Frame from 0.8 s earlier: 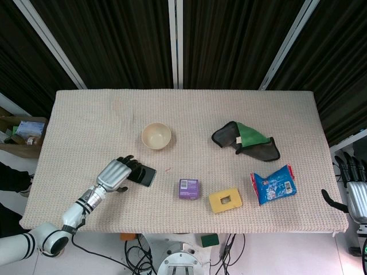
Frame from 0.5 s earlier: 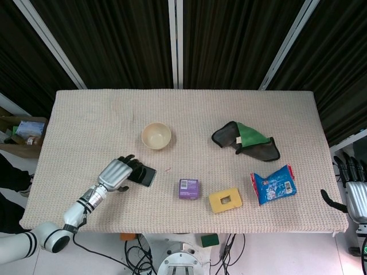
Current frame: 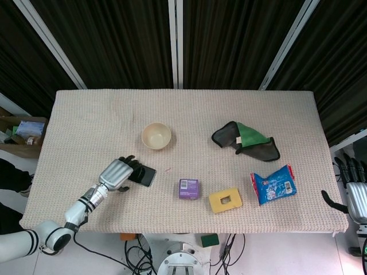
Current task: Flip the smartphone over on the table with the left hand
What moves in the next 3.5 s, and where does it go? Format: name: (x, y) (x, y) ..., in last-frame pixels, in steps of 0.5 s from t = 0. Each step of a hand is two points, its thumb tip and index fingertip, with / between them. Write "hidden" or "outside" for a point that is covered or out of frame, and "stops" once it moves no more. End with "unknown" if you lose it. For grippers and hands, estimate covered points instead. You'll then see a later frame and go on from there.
teal smartphone with black screen: (139, 174) (139, 172) (141, 167) (141, 161) (141, 156) (140, 156) (136, 171) (136, 171)
left robot hand: (128, 188)/(141, 165) (131, 182)/(141, 164) (134, 175)/(140, 161) (136, 165)/(141, 154) (137, 158)/(141, 148) (137, 157)/(140, 149) (135, 172)/(138, 164) (130, 173)/(140, 160)

